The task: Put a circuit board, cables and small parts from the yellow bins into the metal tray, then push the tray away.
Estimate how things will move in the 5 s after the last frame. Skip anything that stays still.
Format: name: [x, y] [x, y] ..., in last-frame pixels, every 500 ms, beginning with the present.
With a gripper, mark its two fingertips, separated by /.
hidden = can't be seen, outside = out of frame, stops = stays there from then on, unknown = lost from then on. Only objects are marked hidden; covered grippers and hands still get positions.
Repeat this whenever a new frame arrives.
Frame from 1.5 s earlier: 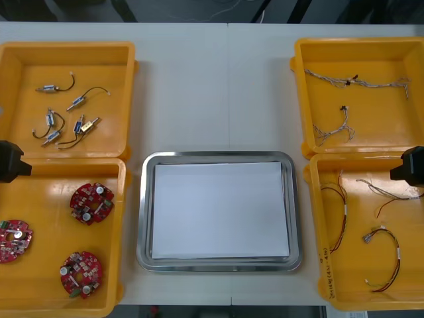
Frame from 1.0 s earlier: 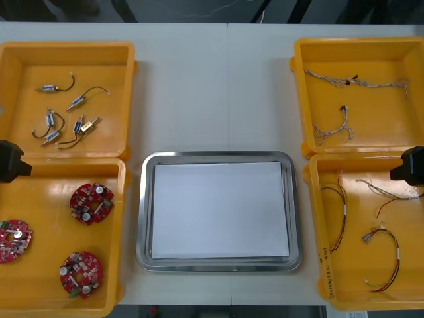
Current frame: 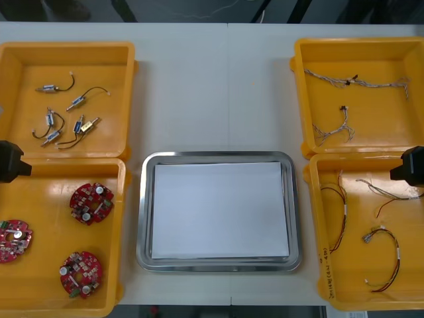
robot's left gripper: [28, 172]/[2, 173] [28, 172]/[2, 173] [28, 172]/[2, 173] [28, 172]/[2, 173] [28, 172]/[2, 173] [28, 172]/[2, 173] [28, 173]/[3, 174] [34, 177]/[10, 178] [23, 189]/outside [35, 212]/[13, 205] [46, 222]/[26, 214]
robot's right gripper: [391, 177]/[415, 180] [391, 177]/[415, 180] [391, 177]/[415, 180] [391, 177]/[415, 180] [391, 177]/[415, 180] [391, 177]/[415, 180] [391, 177]/[415, 180] [396, 165]/[421, 168] [398, 168]/[422, 170] [402, 178]/outside [411, 197]/outside

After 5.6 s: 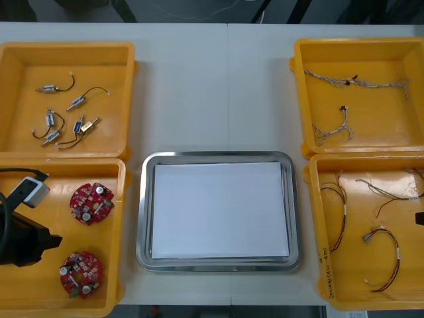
round red circuit board: [81, 274] [81, 274] [81, 274] [81, 274] [81, 274] [81, 274] [81, 274] [79, 273] [77, 267] [70, 259] [59, 252]
red, black and yellow cable: [386, 258] [386, 258] [386, 258] [386, 258] [386, 258] [386, 258] [386, 258] [386, 258] [388, 257] [400, 255] [419, 239]
robot's left gripper: [59, 240]/[41, 230] [65, 263]/[50, 250] [68, 271]/[53, 256] [71, 280]/[56, 266] [72, 273]/[58, 259] [72, 272]/[58, 258] [74, 273]/[61, 260] [70, 269]/[66, 265] [71, 263]/[67, 259] [62, 255]/[58, 251] [48, 249]/[43, 245]
robot's right gripper: [415, 218]/outside [407, 229]/outside [404, 232]/outside [399, 242]/[422, 246] [393, 250]/[415, 253] [389, 248]/[411, 250] [384, 247]/[406, 248] [384, 246]/[403, 247] [391, 243]/[392, 243] [410, 244]/[410, 244] outside

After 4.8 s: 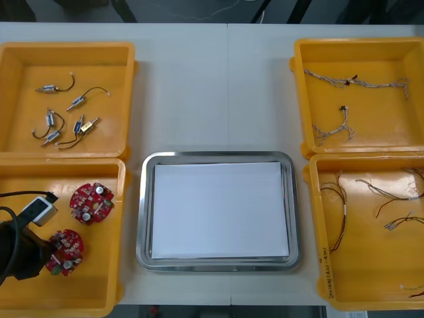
round red circuit board: [63, 252] [54, 252] [56, 248] stops
red, black and yellow cable: [416, 251] [423, 222] [404, 195] [372, 193] [350, 196] [341, 207] [336, 213] [335, 214] [336, 211] [341, 206] [343, 205]
robot's left gripper: [53, 249]/[48, 245] [44, 249]/[40, 246] [49, 248]/[38, 239] [48, 245]/[33, 234] [41, 236]/[25, 224] [47, 253]/[31, 240] [48, 264]/[34, 248] [57, 271]/[44, 254] [58, 277]/[45, 261] [59, 273]/[46, 257] [62, 273]/[50, 257]
robot's right gripper: outside outside [412, 177]/[412, 176] [367, 170]/[367, 170] [339, 180]/[339, 180] [330, 191]/[330, 190] [321, 199]/[321, 199] [321, 199]/[321, 198] [323, 196]/[323, 196] [329, 189]/[330, 188] [332, 188]/[332, 188]

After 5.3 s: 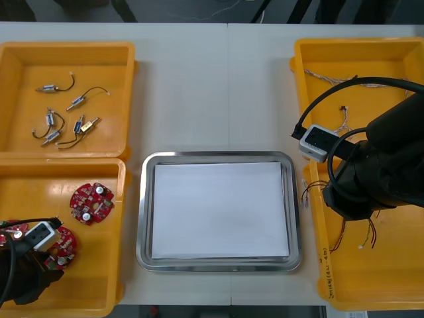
robot's left gripper: [62, 273]/[50, 256] [61, 270]/[51, 258] [56, 265]/[55, 264] [52, 266]/[52, 266] [43, 258]/[43, 258] [49, 259]/[45, 254] [56, 265]/[44, 249] [55, 272]/[43, 256] [61, 276]/[48, 260] [60, 284]/[47, 268] [65, 279]/[53, 263]

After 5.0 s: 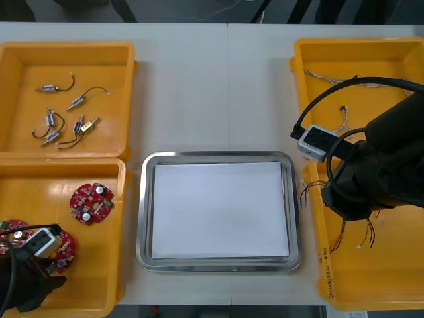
round red circuit board: [54, 252] [58, 252] [54, 250] [48, 244] [48, 230] [69, 210] [98, 197] [135, 200] [164, 212] [173, 222] [175, 228]
robot's left gripper: [65, 279]/[53, 263] [61, 274]/[55, 267] [59, 269]/[58, 268] [42, 260]/[41, 258] [43, 248]/[42, 246] [60, 229]/[58, 228] [98, 216]/[96, 214] [139, 218]/[137, 216] [163, 231]/[161, 230] [174, 239]/[172, 238] [175, 244]/[173, 243]

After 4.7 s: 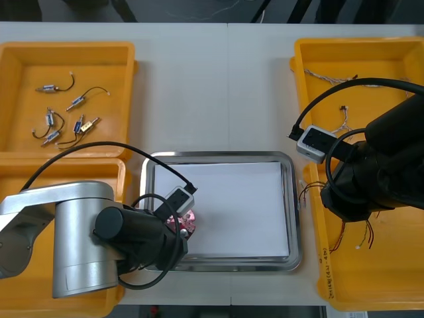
red, black and yellow cable: [341, 205] [341, 205] [337, 206] [326, 207] [293, 213] [271, 219] [262, 222] [258, 227] [255, 236] [255, 232] [254, 231]
robot's left gripper: [176, 241]/[174, 240] [175, 245]/[173, 244] [185, 251]/[169, 237] [187, 247]/[171, 233] [176, 221]/[156, 208] [138, 197]/[115, 189] [84, 177]/[60, 172] [46, 163]/[20, 161] [28, 160]/[3, 158] [21, 145]/outside [33, 136]/[11, 134]
robot's right gripper: [329, 189]/[329, 189] [329, 189]/[329, 189] [329, 189]/[329, 189] [316, 193]/[316, 192] [275, 201]/[275, 200] [258, 209]/[259, 208] [243, 214]/[243, 214] [242, 216]/[242, 216] [238, 227]/[238, 227] [240, 223]/[241, 207] [244, 225]/[246, 202]

